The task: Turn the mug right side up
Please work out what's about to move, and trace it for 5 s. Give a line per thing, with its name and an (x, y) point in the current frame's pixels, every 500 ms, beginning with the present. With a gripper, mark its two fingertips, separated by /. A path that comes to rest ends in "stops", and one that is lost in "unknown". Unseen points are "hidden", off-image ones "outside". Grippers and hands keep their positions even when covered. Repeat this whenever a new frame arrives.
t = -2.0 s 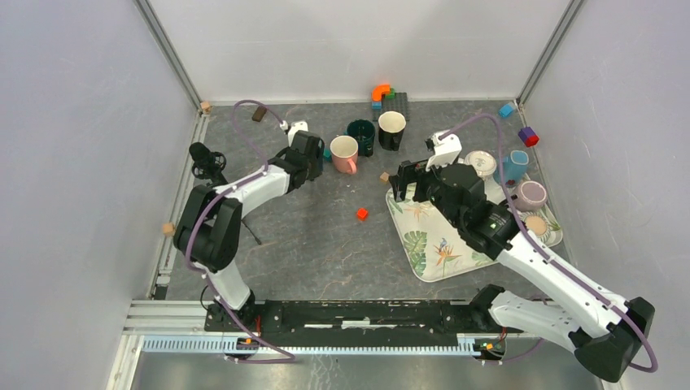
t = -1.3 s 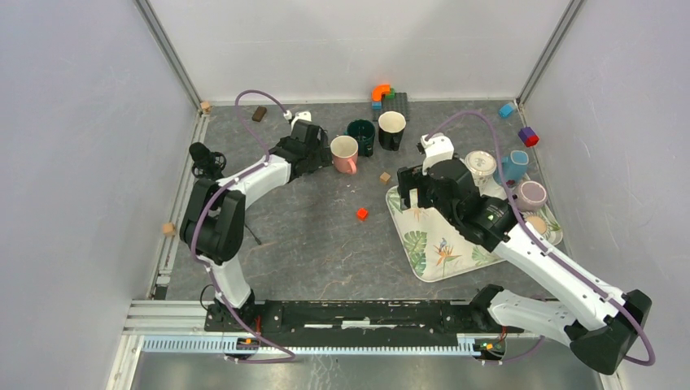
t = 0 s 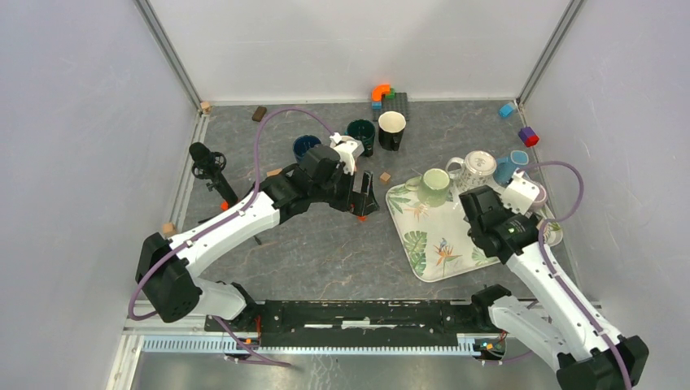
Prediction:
cream mug with black handle: hidden hidden (472, 227) (458, 230) (443, 234) (444, 234) (445, 235) (442, 234) stops
robot's left gripper: (352, 198)/(378, 207) (354, 199)/(378, 209) (353, 199)/(378, 209) (355, 204)/(380, 214) (355, 204)/(380, 213) (355, 203)/(379, 212) (363, 204)/(387, 214) (363, 207)/(387, 218) stops
robot's right gripper: (483, 214)/(514, 233) (498, 217)/(521, 242) (471, 205)/(498, 220) (442, 208)/(471, 213) (427, 213)/(456, 212) (429, 215)/(458, 214) (435, 213)/(466, 213) (431, 213)/(461, 217) (408, 222)/(436, 230) (416, 227)/(446, 239) (418, 236)/(448, 247)

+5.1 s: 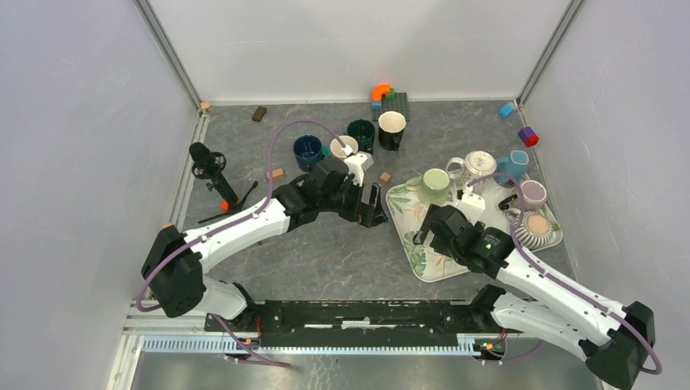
robot's left gripper: (363, 209)/(386, 219) (369, 211)/(391, 220) (386, 220)/(408, 231) (374, 211)/(398, 221) (366, 212)/(391, 222) stops
robot's right gripper: (421, 233)/(451, 244) (431, 223)/(461, 232) (434, 213)/(466, 222) (408, 228)/(437, 241) (411, 219)/(434, 236) (416, 222)/(432, 239) (427, 233)/(438, 244) (433, 238)/(444, 245) (430, 236)/(445, 241) stops

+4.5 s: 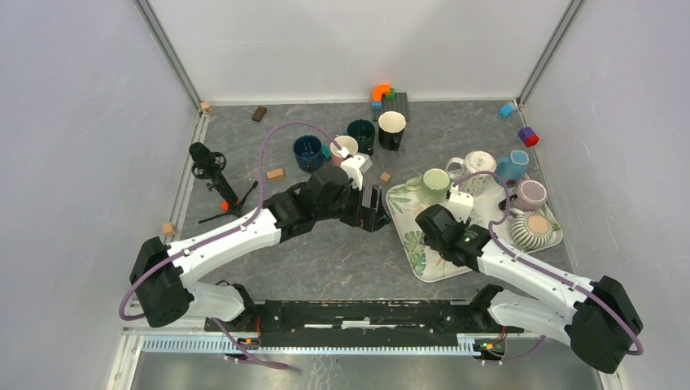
cream mug with black handle: hidden hidden hidden hidden hidden (443, 214) (441, 213) (438, 210) (433, 206) (420, 199) (407, 191)
robot's left gripper: (365, 210)/(390, 220) (363, 209)/(388, 218) (362, 209)/(388, 218) (362, 209)/(388, 218) (361, 209)/(386, 218) (360, 208)/(385, 217) (358, 206)/(384, 215) (358, 206)/(383, 215) (357, 208)/(381, 214) (357, 206)/(379, 209) (358, 204)/(377, 203)
robot's right gripper: (428, 233)/(446, 239) (428, 233)/(447, 238) (429, 233)/(447, 237) (428, 232)/(446, 236) (427, 232)/(444, 235) (438, 235)/(449, 238) (442, 232)/(446, 233) (440, 231)/(444, 232) (432, 224)/(436, 224) (424, 216)/(427, 217) (412, 206)/(416, 207)

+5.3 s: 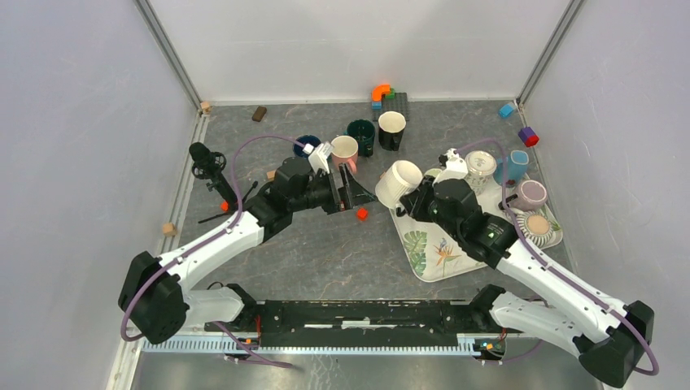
cream mug with black handle: (399, 183) (389, 170) (380, 158) (376, 155) (372, 152) (370, 149) (372, 148) (372, 148) (370, 148) (367, 150) (365, 154)
robot's left gripper: (358, 203)/(376, 198) (358, 198)/(373, 189) (359, 193)/(369, 181) (364, 185)/(368, 175) (362, 188)/(368, 178) (366, 182)/(369, 174) (368, 179)/(369, 172) (368, 177)/(369, 172) (366, 177)/(367, 172) (365, 181)/(366, 177) (363, 182)/(364, 179)
robot's right gripper: (403, 197)/(407, 198) (392, 188)/(395, 189) (384, 174)/(387, 175) (378, 173)/(380, 174) (375, 170)/(377, 171) (373, 169)/(375, 170) (374, 167)/(376, 168) (375, 167)/(376, 169) (374, 168)/(374, 169) (367, 171)/(367, 172) (366, 175)/(367, 176)

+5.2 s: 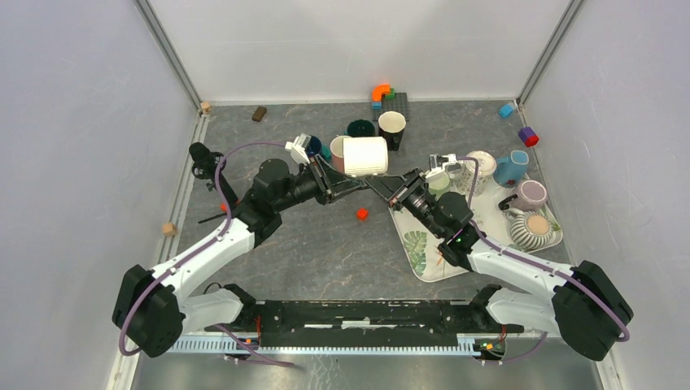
cream mug with black handle: (365, 156) (358, 170) (338, 182) (326, 193) (325, 193) (326, 191) (328, 189) (329, 189) stops
robot's left gripper: (360, 183)/(362, 181) (351, 190)/(354, 188) (331, 196)/(334, 195) (316, 199)/(320, 199) (316, 201)/(321, 200) (319, 198)/(323, 198) (321, 196)/(325, 197) (321, 197)/(326, 197) (321, 198)/(329, 199) (323, 195)/(334, 196) (310, 192)/(339, 193)
robot's right gripper: (364, 178)/(365, 179) (357, 193)/(366, 198) (361, 211)/(380, 213) (375, 209)/(399, 208) (384, 212)/(410, 210) (386, 213)/(412, 210) (387, 213)/(413, 210) (389, 214)/(415, 211) (391, 214)/(417, 211) (398, 214)/(427, 213) (409, 210)/(440, 213)

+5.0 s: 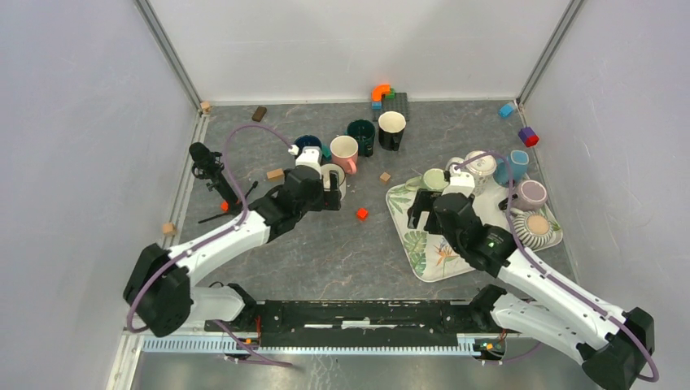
robot's left gripper: (310, 192)/(339, 193) (335, 175)/(362, 182) (392, 174)/(413, 189) (412, 179)/(428, 196) (421, 191)/(436, 209) (415, 207)/(429, 226) (417, 194)/(431, 214) (417, 178)/(431, 197) (419, 191)/(428, 203) (420, 202)/(422, 206) (416, 206)/(418, 208)
robot's right gripper: (410, 210)/(440, 213) (425, 194)/(457, 204) (451, 183)/(483, 196) (456, 187)/(489, 198) (457, 189)/(489, 199) (455, 192)/(488, 201) (456, 193)/(488, 202) (455, 194)/(488, 203) (456, 194)/(489, 203) (454, 197)/(486, 206) (447, 200)/(479, 208)

